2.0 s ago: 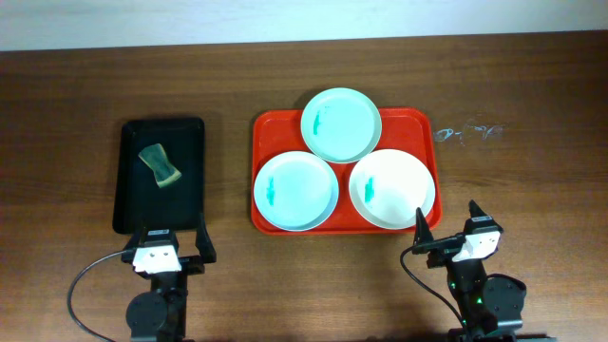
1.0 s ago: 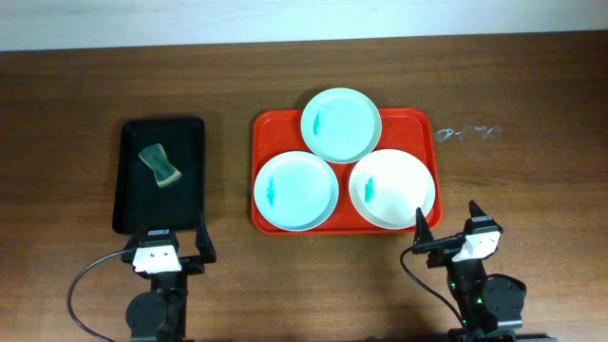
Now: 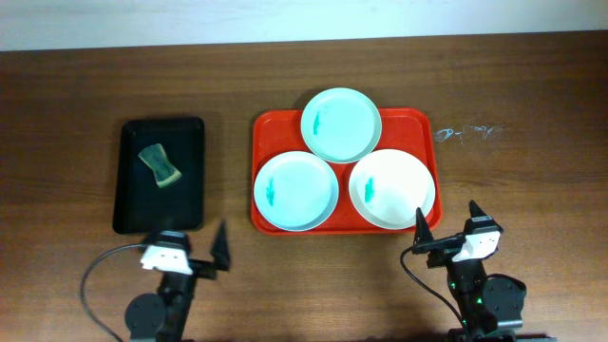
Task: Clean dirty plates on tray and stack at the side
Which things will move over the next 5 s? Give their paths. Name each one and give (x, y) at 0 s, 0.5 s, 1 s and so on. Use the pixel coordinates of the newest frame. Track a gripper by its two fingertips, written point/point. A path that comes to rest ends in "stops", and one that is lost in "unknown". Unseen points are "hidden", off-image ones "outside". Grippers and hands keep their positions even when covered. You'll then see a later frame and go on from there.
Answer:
green and yellow sponge: (160, 165) (160, 165) (160, 165) (160, 165) (160, 166) (160, 167) (161, 168) (155, 160) (142, 138) (197, 120) (301, 190)
robot's left gripper: (174, 213)/(224, 220) (193, 208)/(249, 254) (166, 156)/(218, 158) (113, 162)/(161, 144) (136, 160)/(164, 143) (148, 157)/(157, 151) (165, 179)/(165, 179) (152, 165)/(155, 163) (137, 124)/(137, 124) (192, 108)/(192, 108) (307, 183)/(307, 183)

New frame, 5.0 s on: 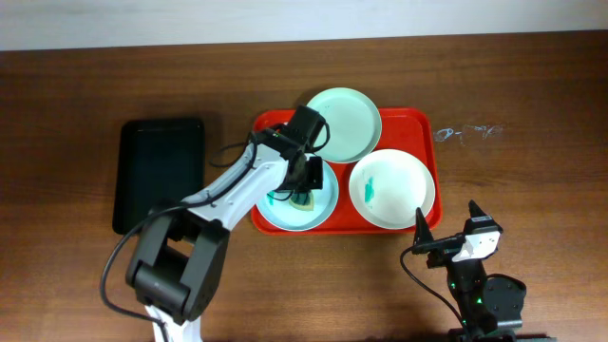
green and yellow sponge: (301, 190) (301, 190) (300, 190) (299, 190) (299, 190) (299, 190) (299, 190) (298, 190) (292, 187) (270, 177) (258, 172)
robot's left gripper: (307, 183)/(307, 183) (212, 143)/(259, 126) (153, 170)/(202, 149) (154, 172)/(203, 151) (155, 173)/(205, 153) (155, 172)/(205, 152) (215, 174)/(234, 167) (287, 185)/(303, 185) (291, 188)/(291, 188) (288, 168)/(288, 168) (260, 180)/(260, 180)
robot's right gripper: (420, 210)/(468, 202) (420, 210)/(468, 202) (420, 210)/(468, 202) (415, 259)/(454, 208) (397, 148)/(415, 145) (335, 180)/(349, 179) (334, 186)/(342, 185) (334, 192)/(336, 192) (334, 192)/(336, 192) (335, 195)/(336, 194) (340, 190)/(340, 190)

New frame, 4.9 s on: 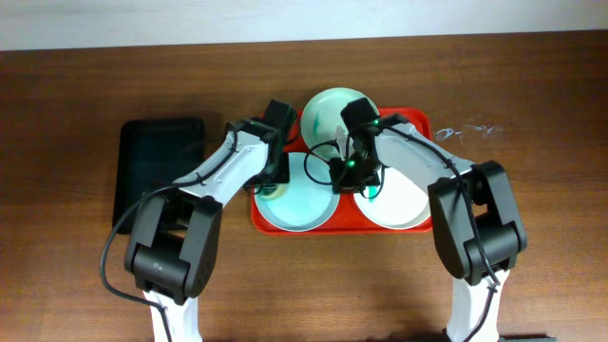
green and yellow sponge: (273, 181) (210, 149) (185, 156) (165, 160) (166, 159) (167, 158) (171, 158) (178, 155) (176, 152) (226, 154) (285, 163)
light blue plate: (296, 191) (328, 158) (373, 133) (416, 114) (450, 121) (484, 127) (491, 128) stops
pale green plate: (341, 125) (341, 125) (341, 125) (341, 125) (341, 125) (341, 125) (313, 150) (304, 158) (303, 160) (299, 164) (295, 168)
robot's left gripper: (266, 180)/(266, 180) (176, 148)/(176, 148) (152, 153)/(152, 153) (157, 153)/(157, 153) (157, 150)/(157, 150) (159, 150)/(159, 150) (162, 150)/(162, 150) (169, 144)/(169, 144) (160, 174)/(160, 174) (232, 141)/(232, 141) (287, 157)/(287, 157)
robot's right gripper: (338, 193)/(338, 193) (361, 130)/(361, 130) (349, 93)/(349, 93) (491, 125)/(491, 125) (521, 124)/(541, 143) (366, 123)/(393, 118) (355, 139)/(355, 139) (339, 153)/(342, 152) (341, 154)/(341, 154) (330, 159)/(330, 159) (329, 160)/(329, 160)

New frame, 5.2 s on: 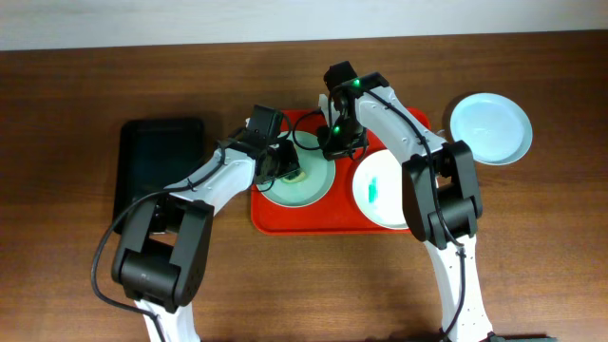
green and yellow sponge: (290, 166) (281, 155) (252, 164) (176, 164) (161, 169) (162, 169) (163, 168) (164, 167) (174, 166) (240, 157) (290, 172)
pale green plate: (295, 168) (291, 168) (298, 164) (339, 132) (338, 104) (480, 116) (491, 128) stops
white plate: (395, 189) (392, 189) (391, 189) (390, 188) (390, 188) (390, 188) (390, 188) (390, 188) (381, 188) (349, 184) (314, 178)
robot's left gripper: (289, 163)/(289, 163) (275, 153)/(275, 153) (249, 162)/(249, 162) (159, 158)/(159, 158) (149, 163)/(149, 163) (149, 162)/(149, 162) (149, 160)/(149, 160) (152, 160)/(152, 160) (154, 160)/(154, 160) (232, 151)/(232, 151) (304, 171)/(304, 171)
robot's right gripper: (329, 160)/(329, 160) (326, 160)/(326, 159) (327, 159)/(327, 159) (365, 96)/(365, 96) (367, 95)/(367, 94) (527, 137)/(527, 138) (485, 119)/(513, 133) (402, 174)/(426, 165) (405, 197)/(426, 191) (383, 182)/(386, 182) (343, 175)/(344, 175)

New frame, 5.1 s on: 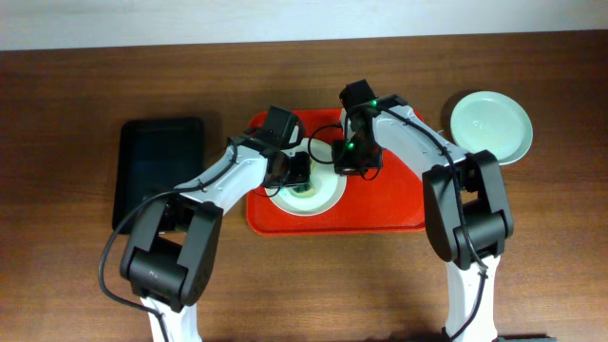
green and yellow sponge: (302, 178) (288, 170) (269, 164) (185, 167) (165, 182) stops
white plate: (305, 177) (300, 176) (298, 176) (298, 176) (303, 173) (321, 155) (327, 128) (447, 114) (501, 118) (492, 126) (492, 126)
robot's left gripper: (302, 176)/(302, 176) (268, 157)/(268, 157) (264, 160)/(264, 160) (174, 146)/(174, 146) (149, 180)/(169, 165) (135, 158)/(171, 129) stops
robot's right gripper: (343, 175)/(343, 175) (338, 176)/(338, 176) (338, 176)/(338, 176) (338, 176)/(338, 176) (340, 175)/(340, 175) (344, 123)/(344, 123) (355, 108)/(355, 108) (540, 106)/(540, 106) (513, 128)/(544, 153) (479, 143)/(531, 153) (476, 212)/(538, 213)

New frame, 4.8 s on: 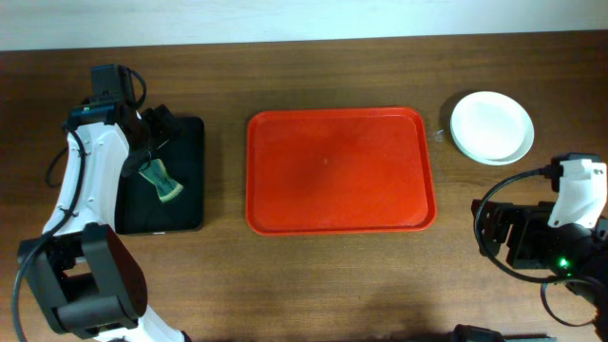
robot's left gripper: (136, 158)/(172, 129) (136, 158)/(172, 129) (136, 158)/(172, 128) (136, 157)/(172, 128) (136, 157)/(172, 128) (136, 157)/(172, 128) (114, 154)/(153, 121) (129, 193)/(182, 186) (147, 205)/(203, 208) (144, 219)/(196, 214) (137, 221)/(189, 214)
robot's right gripper: (474, 205)/(535, 206) (447, 246)/(507, 227) (416, 210)/(467, 194) (418, 211)/(466, 203) stops

